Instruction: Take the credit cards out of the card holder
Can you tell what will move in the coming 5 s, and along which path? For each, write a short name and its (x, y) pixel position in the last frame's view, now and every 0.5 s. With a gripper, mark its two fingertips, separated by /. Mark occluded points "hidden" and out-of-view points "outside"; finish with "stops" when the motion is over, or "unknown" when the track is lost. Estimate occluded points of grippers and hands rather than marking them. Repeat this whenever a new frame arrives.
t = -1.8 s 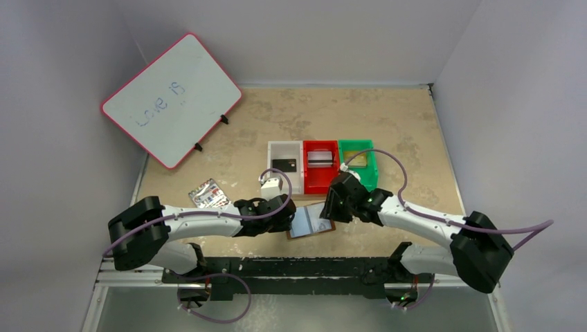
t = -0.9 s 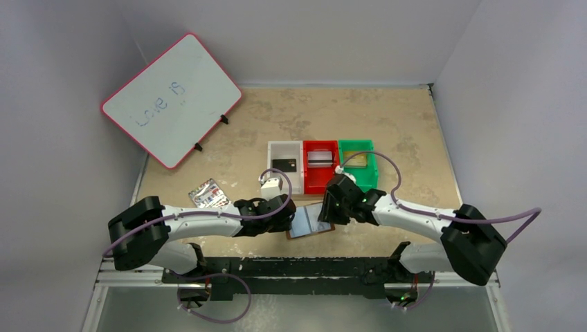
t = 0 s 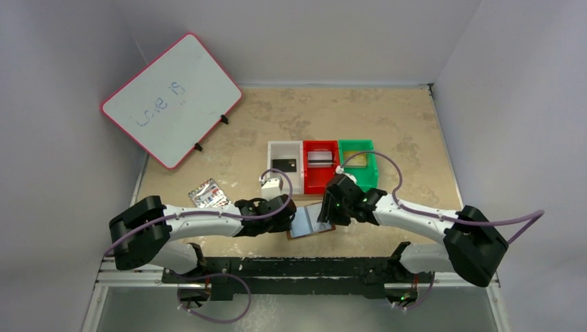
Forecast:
robot's right gripper: (316, 219)/(326, 221) (310, 218)/(319, 219) (312, 217)/(323, 218) (317, 219)/(325, 221) (317, 216)/(324, 216) (312, 215)/(322, 215) (315, 212)/(324, 212) (319, 219)/(319, 219) (316, 215)/(326, 216) (316, 201)/(325, 202) (313, 205)/(318, 206)

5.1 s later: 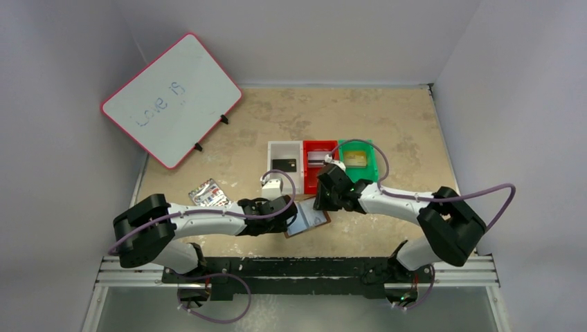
silver card with black stripe: (315, 214) (308, 225) (307, 224) (306, 223) (304, 222) (301, 222) (294, 223) stops
robot's right gripper: (312, 206)/(317, 207) (308, 220)/(312, 220) (305, 220)/(308, 220) (300, 215)/(305, 215) (298, 215)/(306, 216) (297, 215)/(305, 216) (294, 213)/(302, 214) (303, 217)/(311, 218) (301, 210)/(308, 212) (294, 221)/(298, 222) (295, 225)/(298, 227)

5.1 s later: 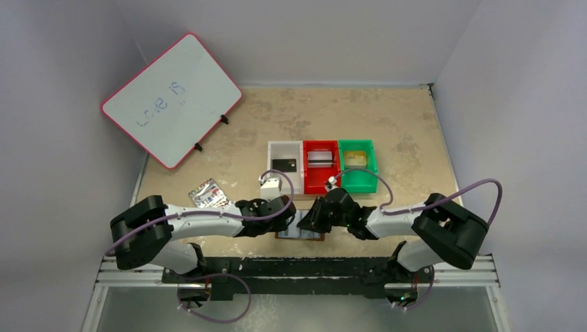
silver card with black stripe: (290, 224) (293, 225) (294, 225) (297, 226) (298, 226) (298, 227) hidden hidden hidden hidden (313, 223)
robot's right gripper: (296, 226)/(298, 227) (297, 226)/(298, 226) (297, 225)/(297, 225) (304, 227)/(304, 227) (306, 230)/(306, 230) (303, 229)/(303, 229) (308, 228)/(308, 228) (312, 230)/(313, 231) (311, 225)/(312, 226) (308, 224)/(308, 224) (317, 223)/(317, 223)

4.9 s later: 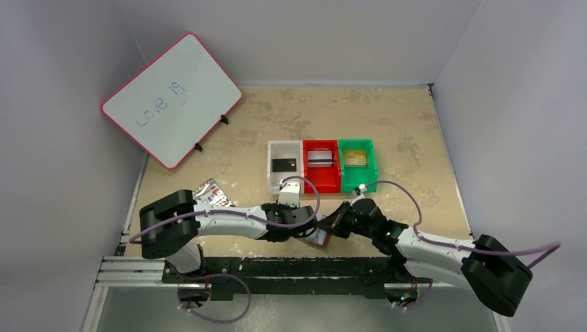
silver card with black stripe: (312, 224) (321, 216) (323, 194) (322, 173) (317, 163) hidden hidden hidden hidden hidden hidden
robot's left gripper: (289, 223)/(292, 223) (284, 222)/(288, 222) (276, 213)/(285, 213) (270, 212)/(281, 210) (259, 212)/(278, 208) (254, 212)/(274, 207) (247, 212)/(267, 207) (244, 214)/(264, 208) stops
robot's right gripper: (316, 224)/(316, 224) (325, 215)/(325, 215) (328, 202)/(328, 202) (326, 167)/(326, 167) (329, 159)/(329, 159) (324, 156)/(324, 156) (319, 155)/(319, 155) (318, 150)/(318, 150) (318, 149)/(318, 149) (318, 149)/(318, 148) (317, 154)/(318, 150)

